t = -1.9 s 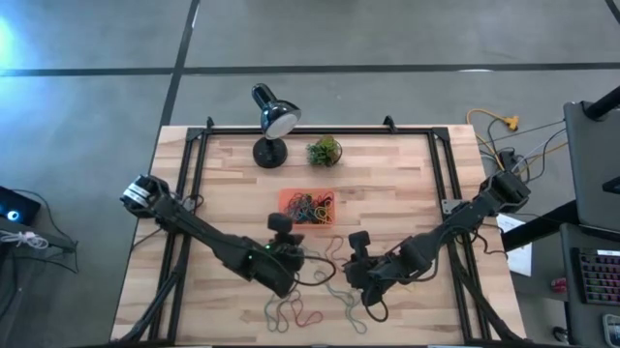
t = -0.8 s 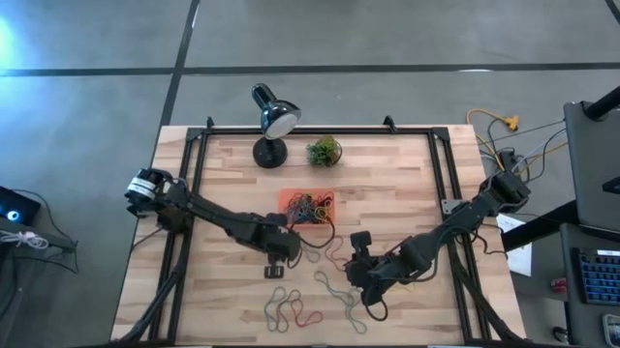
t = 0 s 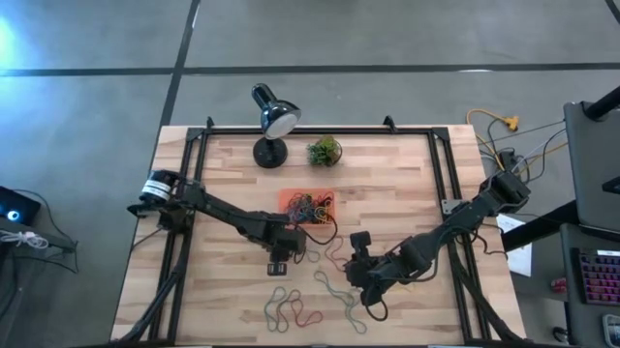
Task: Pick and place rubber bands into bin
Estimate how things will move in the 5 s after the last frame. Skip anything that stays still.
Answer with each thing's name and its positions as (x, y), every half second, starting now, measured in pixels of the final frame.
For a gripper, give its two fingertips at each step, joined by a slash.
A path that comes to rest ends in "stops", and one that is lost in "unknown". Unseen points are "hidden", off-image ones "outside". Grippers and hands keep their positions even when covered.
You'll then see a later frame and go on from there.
orange plastic bin: (306, 206) (300, 199) stops
robot's left gripper: (286, 247)/(286, 254) (285, 252)/(285, 252) (287, 251)/(287, 251) (292, 256)/(292, 256) (300, 246)/(300, 246) (297, 219)/(297, 219) (302, 258)/(302, 258) (310, 248)/(310, 248) (319, 237)/(319, 237) (301, 257)/(301, 257) (306, 273)/(306, 273)

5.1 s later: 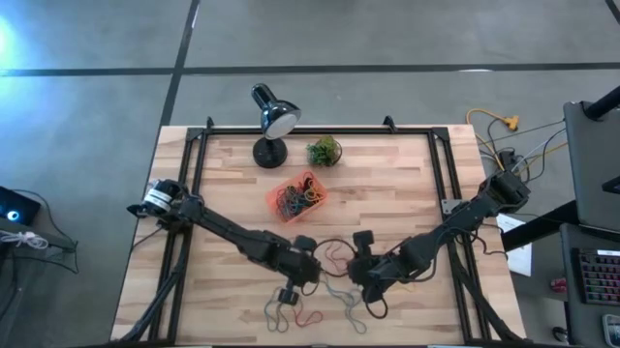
gray rubber band: hidden hidden hidden (304, 248) (304, 248) (301, 246) hidden hidden hidden hidden (293, 202)
robot's left gripper: (312, 278)/(312, 279) (313, 274)/(310, 283) (313, 245)/(311, 254) (314, 236)/(313, 244) (309, 240)/(308, 248) (303, 246)/(303, 246) (311, 242)/(311, 242) (306, 189)/(306, 189) (295, 185)/(295, 187) (288, 193)/(289, 202) (280, 259)/(278, 269)

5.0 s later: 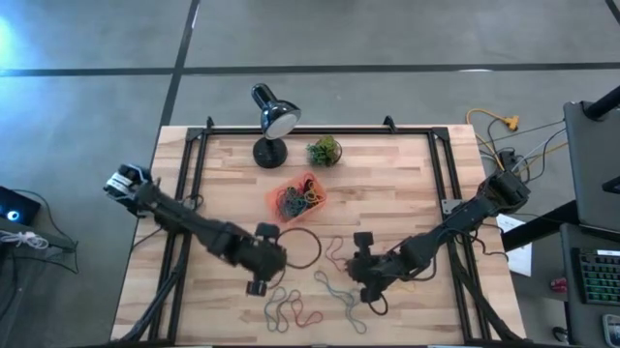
green rubber band: (356, 311) (356, 311) (356, 311) (356, 311) (356, 311) (353, 309) (339, 294) (314, 260) (305, 206) (296, 202) (294, 203)
robot's left gripper: (280, 259)/(278, 269) (280, 261)/(279, 271) (280, 259)/(279, 270) (280, 258)/(279, 268) (279, 258)/(279, 268) (279, 258)/(279, 268) (279, 258)/(278, 268) (278, 257)/(278, 267) (271, 256)/(271, 266) stops
robot's right gripper: (346, 267)/(346, 264) (358, 297)/(356, 294) (354, 297)/(352, 293) (352, 295)/(348, 287) (352, 290)/(351, 287) (346, 292)/(346, 292) (328, 288)/(328, 288) (311, 249)/(311, 249) (304, 192)/(304, 192) (298, 178)/(298, 178) (295, 191)/(295, 188)

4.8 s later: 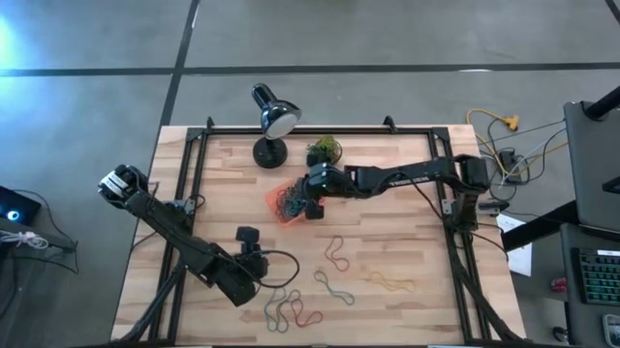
green rubber band: (274, 308) (274, 308) (274, 308) (274, 308) (274, 308) (274, 308) (273, 306) (272, 304) hidden (294, 208) (294, 204)
robot's left gripper: (269, 253)/(269, 263) (269, 253)/(269, 263) (272, 278)/(270, 288) (280, 285)/(278, 295) (282, 281)/(280, 290) (281, 280)/(280, 289) (275, 279)/(275, 280) (275, 275)/(275, 275) (288, 261)/(288, 261) (287, 200)/(287, 200) (285, 185)/(285, 185)
robot's right gripper: (296, 186)/(296, 185) (296, 195)/(296, 187) (319, 261)/(315, 254) (339, 301)/(336, 295) (349, 300)/(348, 295) (354, 295)/(353, 291) stops

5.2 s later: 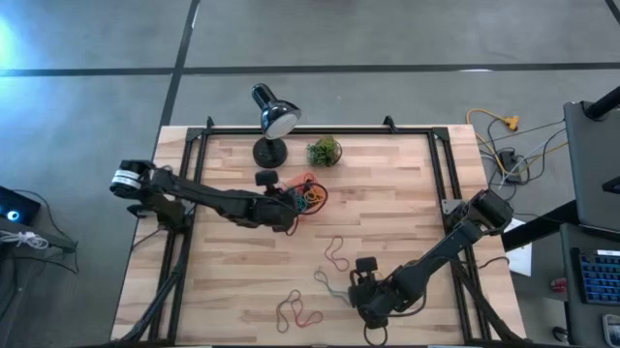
robot's left gripper: (287, 191)/(287, 191) (289, 190)/(291, 195) (290, 230)/(290, 237) (285, 256)/(284, 262) (282, 246)/(281, 253) stops
robot's right gripper: (356, 294)/(356, 290) (356, 292)/(355, 289) (376, 280)/(376, 277) (381, 272)/(381, 269) (383, 275)/(384, 267) (380, 282)/(381, 272) (381, 278)/(383, 272) (381, 274)/(381, 273) (365, 263)/(365, 263) (345, 244)/(345, 244) (333, 203)/(333, 203)

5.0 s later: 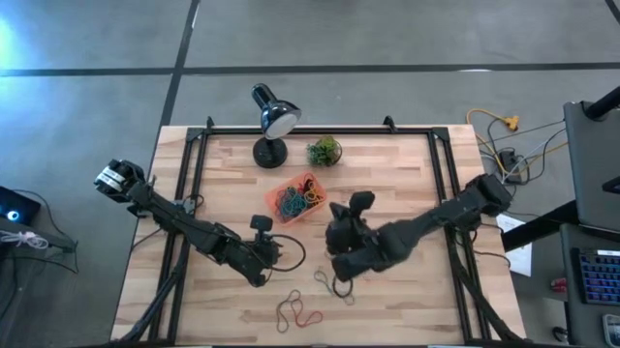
brown rubber band: (286, 310) (286, 310) (286, 310) (286, 310) (286, 310) (286, 310) (286, 310) (286, 310) (286, 307) (289, 288) (294, 266)
robot's left gripper: (283, 246)/(282, 252) (271, 253)/(270, 259) (265, 259)/(264, 266) (265, 260)/(265, 266) (268, 259)/(268, 266) (281, 281)/(279, 288) (292, 299)/(290, 306) (295, 295)/(293, 301) (294, 294)/(294, 295) (299, 284)/(299, 284) (298, 237)/(298, 237)
robot's right gripper: (333, 203)/(333, 203) (313, 172)/(313, 172) (303, 167)/(303, 167) (303, 178)/(303, 178) (307, 208)/(307, 200) (330, 269)/(328, 261) (342, 286)/(340, 280) (348, 283)/(347, 279) stops

